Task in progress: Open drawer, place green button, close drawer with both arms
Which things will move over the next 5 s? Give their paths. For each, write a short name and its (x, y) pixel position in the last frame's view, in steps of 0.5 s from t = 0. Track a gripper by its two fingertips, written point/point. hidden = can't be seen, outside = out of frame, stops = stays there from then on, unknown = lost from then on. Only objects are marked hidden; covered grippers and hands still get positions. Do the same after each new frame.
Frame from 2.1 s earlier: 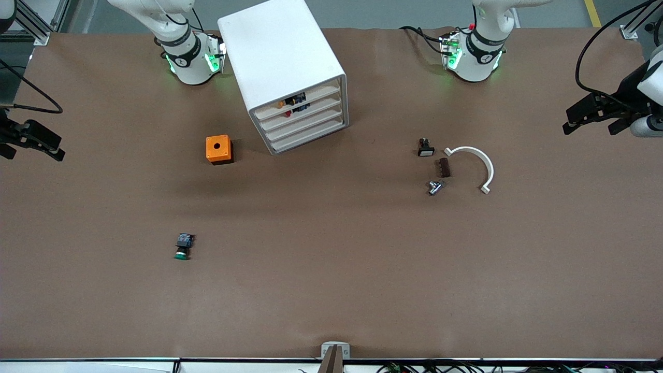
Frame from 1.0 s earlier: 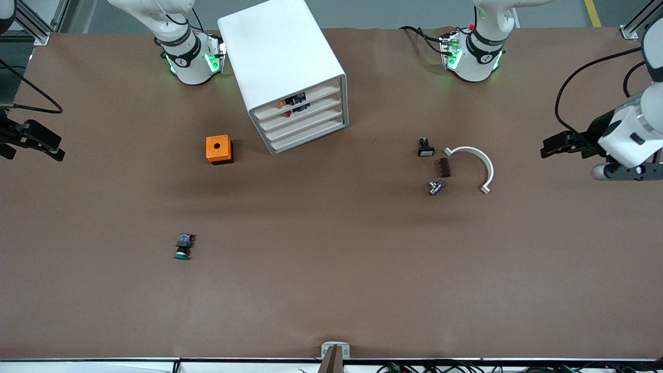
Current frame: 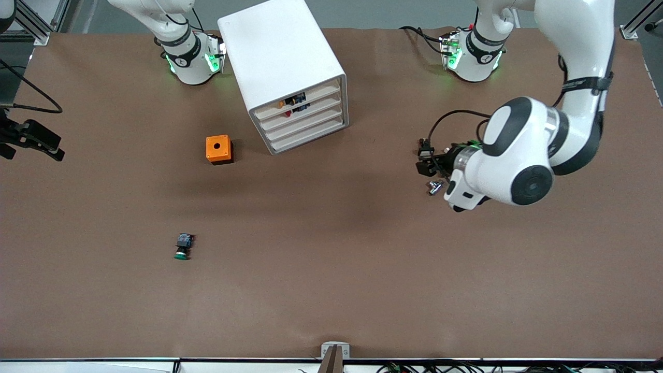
white drawer: (295, 107) (295, 107) (295, 107) (295, 107) (295, 107) (295, 107) (295, 107) (295, 107) (296, 108) (297, 112) (302, 123)
robot's left gripper: (421, 160)/(451, 147) (381, 159)/(405, 139) (359, 154)/(380, 133) (336, 159)/(347, 134) (330, 157)/(334, 134) (325, 140)/(328, 119) (322, 123)/(324, 106) (321, 114)/(322, 107) (322, 115)/(322, 113) (325, 122)/(325, 120) (332, 144)/(332, 142)
robot's right gripper: (15, 155)/(61, 157) (15, 155)/(61, 157) (15, 155)/(60, 157) (14, 155)/(60, 157) (14, 155)/(60, 157) (15, 155)/(60, 157) (13, 155)/(59, 157) (40, 170)/(82, 171) (74, 201)/(109, 201) (114, 224)/(145, 224) (139, 230)/(167, 233)

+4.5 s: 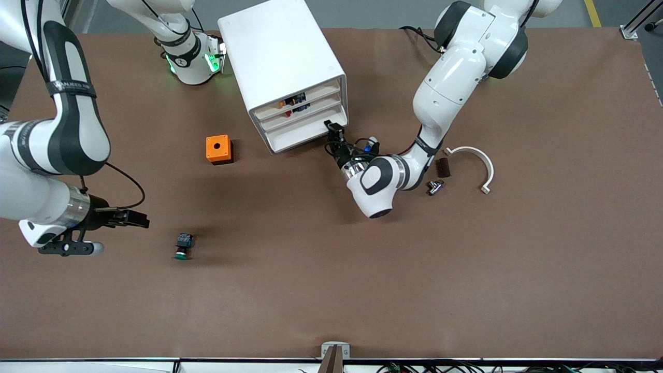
green push button: (183, 247) (183, 247) (183, 247) (184, 247) (185, 248) (199, 235) (222, 210) (257, 183) (294, 163) (310, 158) (311, 160)
white drawer: (297, 112) (302, 124) (308, 135) (311, 143) stops
robot's left gripper: (325, 123)/(325, 121) (332, 146)/(333, 144) (337, 156)/(337, 152) (334, 166)/(342, 147) (339, 176)/(356, 153) (358, 185)/(380, 167) (370, 215)/(395, 199) (384, 224)/(411, 210) (391, 226)/(421, 215) (390, 225)/(420, 214) (385, 225)/(416, 216)
robot's right gripper: (116, 224)/(147, 225) (142, 231)/(169, 233) (165, 238)/(191, 239) (175, 238)/(194, 241) (183, 238)/(194, 241) (197, 226)/(207, 232) (218, 201)/(227, 209) (258, 170)/(266, 180) (302, 152)/(308, 162) (316, 148)/(321, 158) (312, 151)/(319, 166)

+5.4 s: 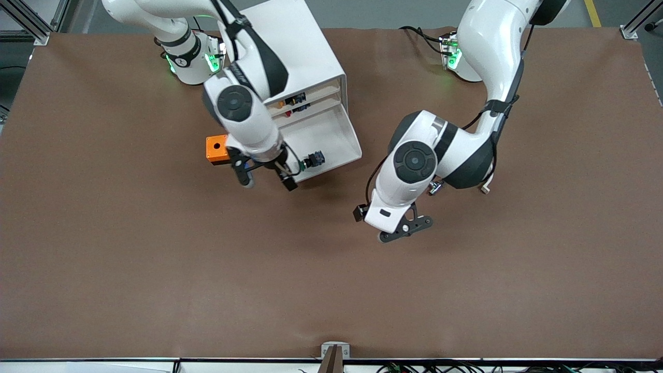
green push button: (312, 161) (312, 161) (312, 161) (312, 161) (311, 159) (307, 150) (301, 135) (296, 123) stops
white drawer: (312, 144) (312, 144) (312, 144) (312, 144) (311, 142) (307, 134) (300, 118) (295, 107) stops
robot's left gripper: (364, 218)/(394, 207) (351, 213)/(380, 201) (334, 198)/(361, 187) (323, 187)/(349, 176) (314, 188)/(339, 178) (302, 172)/(326, 161) (292, 158)/(315, 146) (286, 146)/(308, 133) (286, 145)/(308, 131) (292, 166)/(315, 151) (326, 178)/(353, 163)
robot's right gripper: (279, 161)/(292, 185) (192, 182)/(213, 204) (117, 198)/(147, 208) (54, 194)/(92, 192) (26, 164)/(71, 161) (15, 157)/(62, 154) (11, 159)/(59, 157) stops

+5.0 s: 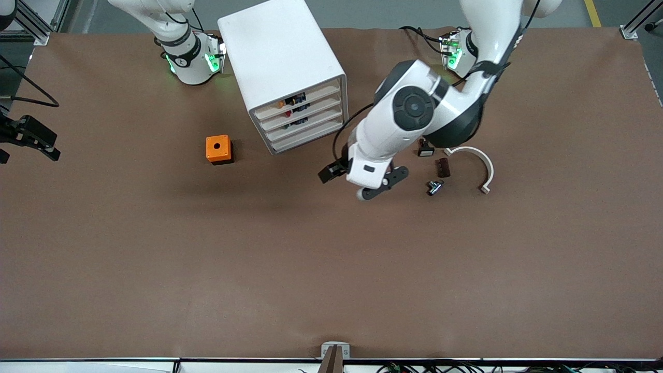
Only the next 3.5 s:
robot's left gripper: (324, 178)/(351, 163) (393, 167)/(427, 157) (472, 152)/(509, 149) (529, 148)/(567, 148) (532, 151)/(570, 150) (532, 147)/(571, 146) (558, 139)/(598, 138) (559, 134)/(600, 134)

